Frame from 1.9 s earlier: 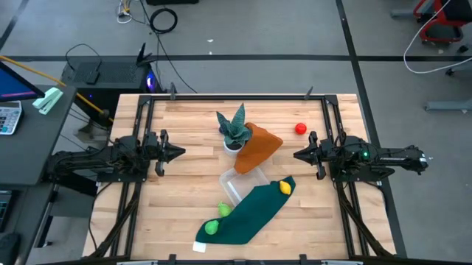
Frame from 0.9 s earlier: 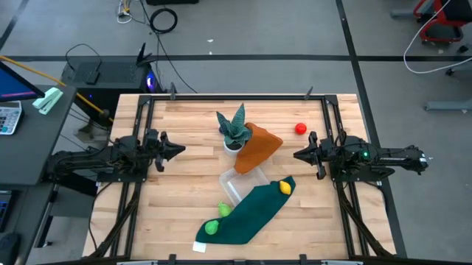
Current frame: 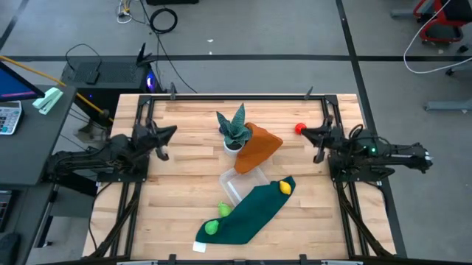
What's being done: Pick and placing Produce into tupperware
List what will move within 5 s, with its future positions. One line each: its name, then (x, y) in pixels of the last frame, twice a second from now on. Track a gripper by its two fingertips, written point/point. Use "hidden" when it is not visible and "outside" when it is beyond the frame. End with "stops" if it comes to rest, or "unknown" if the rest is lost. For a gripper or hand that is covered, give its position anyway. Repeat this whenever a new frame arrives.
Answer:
robot's left gripper: (176, 126)/(177, 126) (170, 120)/(171, 120) (160, 111)/(160, 112) (168, 103)/(168, 103) (179, 98)/(179, 98) (185, 100)/(185, 100) (191, 103)/(192, 103) (192, 103)/(192, 103) (195, 111)/(195, 111) stops
robot's right gripper: (300, 130)/(300, 130) (310, 98)/(310, 98) (318, 83)/(318, 83) (323, 97)/(323, 96) (309, 124)/(309, 123) (293, 132)/(293, 132) (294, 122)/(294, 122) (291, 124)/(297, 121) (293, 124)/(304, 119) (296, 129)/(308, 125) (292, 129)/(306, 126)

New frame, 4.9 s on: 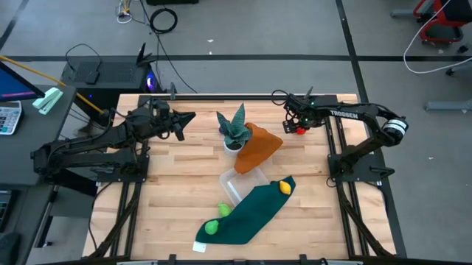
red tomato: (300, 129) (300, 129) (300, 129) (300, 129) hidden hidden (288, 126) (281, 142) (276, 163) (270, 176) (260, 178)
robot's left gripper: (195, 113)/(196, 114) (195, 113)/(196, 114) (195, 113)/(196, 114) (195, 113)/(196, 114) (195, 114)/(196, 114) (195, 114)/(196, 114) (195, 114)/(196, 114) (195, 114)/(196, 114) (196, 117)/(196, 118) (198, 126)/(199, 127) (200, 156)/(200, 158)
robot's right gripper: (293, 130)/(307, 126) (292, 131)/(306, 129) (293, 132)/(304, 130) (294, 131)/(303, 130) (293, 126)/(303, 125) (291, 121)/(300, 120) (284, 127)/(292, 126) (274, 144)/(278, 141) (274, 169)/(277, 165) (263, 186)/(267, 180) (254, 186)/(258, 180)

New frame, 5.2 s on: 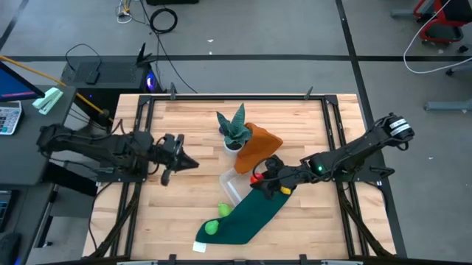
red tomato: (257, 179) (247, 177) (237, 174) hidden hidden hidden hidden hidden hidden hidden hidden
robot's left gripper: (199, 165)/(198, 167) (196, 181)/(196, 183) (195, 175)/(195, 176) stops
robot's right gripper: (252, 184)/(256, 178) (245, 182)/(250, 176) (231, 180)/(237, 174) (232, 185)/(238, 177) (235, 186)/(242, 178) (236, 187)/(242, 179) stops

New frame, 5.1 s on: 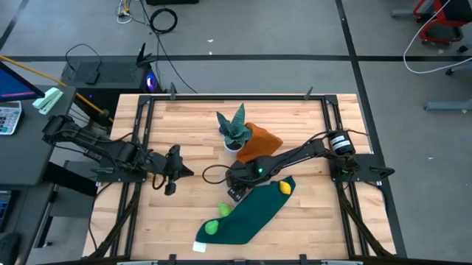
robot's right gripper: (237, 189)/(245, 181) (245, 185)/(253, 176) (272, 182)/(282, 174) (280, 190)/(291, 184) (281, 192)/(292, 187) (278, 188)/(289, 184) stops

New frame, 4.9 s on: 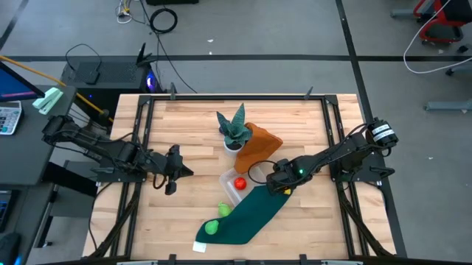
robot's right gripper: (279, 189)/(289, 184) (280, 192)/(291, 188) (281, 191)/(287, 189) (283, 190)/(290, 187) (279, 190)/(285, 186) (255, 194)/(261, 190) (247, 192)/(252, 187) (249, 192)/(254, 187) (252, 194)/(258, 188) (252, 194)/(258, 187) (252, 185)/(258, 178)

